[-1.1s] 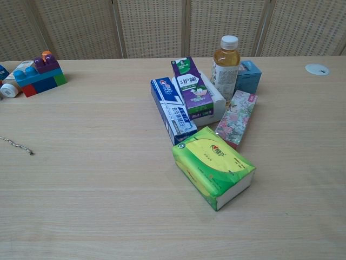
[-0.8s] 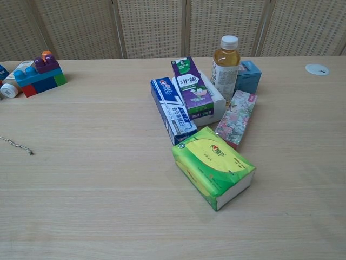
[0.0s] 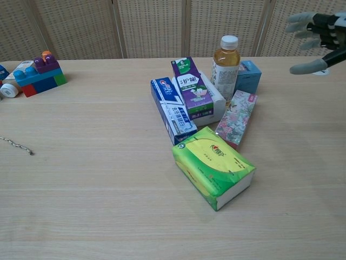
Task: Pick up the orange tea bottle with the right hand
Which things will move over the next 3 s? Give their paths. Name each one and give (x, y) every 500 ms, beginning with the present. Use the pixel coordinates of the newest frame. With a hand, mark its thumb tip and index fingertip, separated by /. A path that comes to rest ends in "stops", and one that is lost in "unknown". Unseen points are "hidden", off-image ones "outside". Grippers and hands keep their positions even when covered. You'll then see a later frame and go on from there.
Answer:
orange tea bottle: (224, 74) (224, 74) (224, 74) (225, 74) (229, 76) (235, 69) (247, 36)
right robot hand: (290, 70)/(288, 19) (252, 67)/(257, 29) (231, 67)/(240, 34) (216, 62)/(228, 35) (218, 53)/(226, 40) (225, 39)/(234, 26) outside

